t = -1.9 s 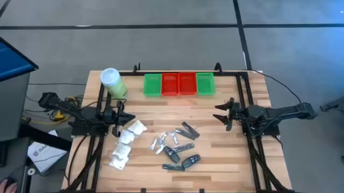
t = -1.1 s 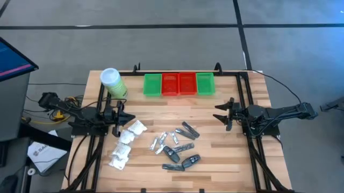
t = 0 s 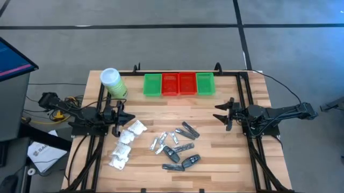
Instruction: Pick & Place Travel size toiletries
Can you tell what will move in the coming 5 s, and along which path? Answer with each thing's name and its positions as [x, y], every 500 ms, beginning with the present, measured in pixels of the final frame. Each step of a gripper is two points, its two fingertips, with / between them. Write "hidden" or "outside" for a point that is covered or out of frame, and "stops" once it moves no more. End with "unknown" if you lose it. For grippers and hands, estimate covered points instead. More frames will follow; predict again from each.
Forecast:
dark gray toiletry packet: [185, 134] [185, 134] [185, 134] [185, 134] [185, 134] [185, 134] [185, 134] [185, 134] [182, 135] [179, 136] [177, 136]
robot's left gripper: [136, 117]/[135, 117] [135, 116]/[135, 116] [137, 115]/[137, 115] [139, 115]/[139, 115] [150, 112]/[150, 113] [166, 117]/[166, 120] [173, 121]/[173, 124] stops
robot's right gripper: [213, 114]/[214, 107] [214, 110]/[216, 102] [213, 113]/[212, 103] [203, 119]/[202, 109] [192, 119]/[193, 113] [194, 125]/[195, 121] [193, 134]/[196, 127] [192, 136]/[194, 130] [190, 137]/[192, 132] [191, 135]/[191, 135] [188, 135]/[188, 135]

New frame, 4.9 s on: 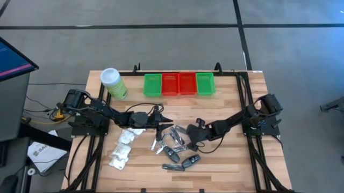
dark gray toiletry packet: [185, 132] [184, 119] [184, 107] [184, 97] [186, 92] [187, 87] stops
robot's left gripper: [173, 122]/[174, 124] [173, 122]/[174, 124] [173, 121]/[174, 124] [165, 116]/[165, 119] [158, 113]/[159, 116] stops
robot's right gripper: [188, 135]/[188, 135] [186, 131]/[186, 131] [185, 115]/[185, 115] [187, 97]/[187, 97] [186, 87]/[186, 87] [184, 85]/[184, 85] [176, 101]/[176, 101] [175, 124]/[176, 121] [176, 141]/[177, 135] [175, 145]/[176, 139] [174, 145]/[175, 139]

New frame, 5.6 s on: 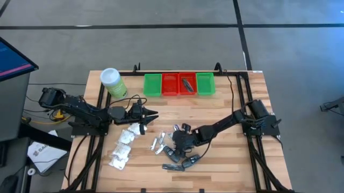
small silver sachet: [173, 138] [169, 142] [170, 141] [169, 126] [167, 115] [165, 109] [161, 109] [159, 109] stops
robot's left gripper: [158, 113]/[159, 116] [158, 113]/[159, 116] [158, 113]/[159, 116] [158, 113]/[159, 116] [158, 112]/[159, 119] [158, 109]/[159, 116] [158, 109]/[159, 115] [157, 105]/[158, 112] [162, 106]/[162, 112] [164, 109]/[164, 113] [164, 110]/[164, 112]
robot's right gripper: [174, 144]/[175, 139] [173, 144]/[173, 142] [173, 141]/[173, 139] [171, 128]/[172, 126] [170, 114]/[171, 113] [168, 112]/[169, 111] [165, 109]/[165, 108] [163, 111]/[163, 109] stops

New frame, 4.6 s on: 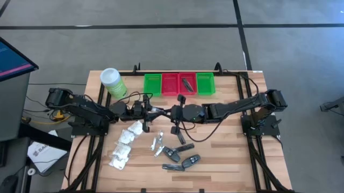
small silver sachet: [158, 110] [157, 110] [158, 109] [155, 93] [151, 84] [150, 83] hidden hidden hidden hidden hidden
robot's left gripper: [164, 110]/[164, 112] [164, 110]/[164, 112] [164, 108]/[164, 110] [159, 87]/[160, 88] [153, 82]/[154, 83] [153, 81]/[154, 81] [156, 82]/[157, 83] [154, 79]/[155, 80] [154, 79]/[155, 80] [153, 79]/[156, 81] [159, 84]/[161, 86]
robot's right gripper: [163, 112]/[163, 110] [163, 113]/[164, 109] [166, 113]/[168, 105] [169, 116]/[171, 109] stops

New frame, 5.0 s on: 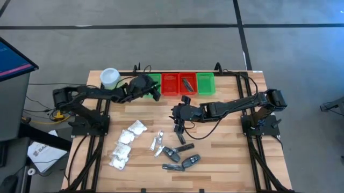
white plastic-wrapped packet: [137, 128] [137, 128] [137, 128] [137, 128] [137, 128] [137, 128] [137, 128] [136, 129] [138, 129] [144, 127] [147, 126]
robot's left gripper: [159, 84]/[161, 86] [152, 105]/[153, 108] [150, 120]/[150, 123] [146, 123]/[147, 126] [141, 120]/[142, 122] [134, 125]/[136, 127] [133, 125]/[135, 127] [132, 126]/[134, 128] [135, 128]/[136, 128] [142, 125]/[142, 125] [144, 123]/[144, 123]
robot's right gripper: [169, 116]/[171, 110] [169, 116]/[171, 110] [169, 116]/[171, 110] [169, 116]/[171, 110] [169, 116]/[171, 110] [169, 116]/[171, 110] [169, 116]/[171, 111] [169, 116]/[171, 111] [169, 116]/[171, 111] [169, 118]/[169, 113] [159, 132]/[158, 127]

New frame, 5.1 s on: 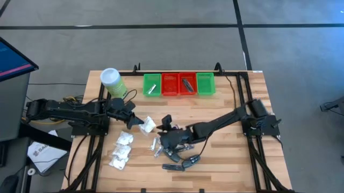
white plastic-wrapped packet: [147, 125] [148, 125] [149, 124] [150, 124] [152, 123] [156, 120] [163, 109] [161, 101] [158, 97] [163, 88] [164, 83]
robot's left gripper: [144, 123]/[144, 123] [146, 122]/[146, 122] [146, 123]/[146, 123] [146, 123]/[146, 123] [147, 120]/[147, 121] [148, 118]/[148, 119] [148, 118]/[148, 119] [148, 117]/[148, 119] [148, 117]/[148, 119] [149, 113]/[149, 115] [149, 112]/[149, 114]
robot's right gripper: [157, 132]/[156, 127] [156, 130]/[154, 123] [154, 126]/[152, 122] [153, 124]/[153, 122] [153, 124]/[153, 124] [160, 120]/[160, 120] [165, 108]/[165, 108] [163, 102]/[163, 102] [163, 99]/[163, 99] [167, 88]/[167, 88] [168, 82]/[168, 82]

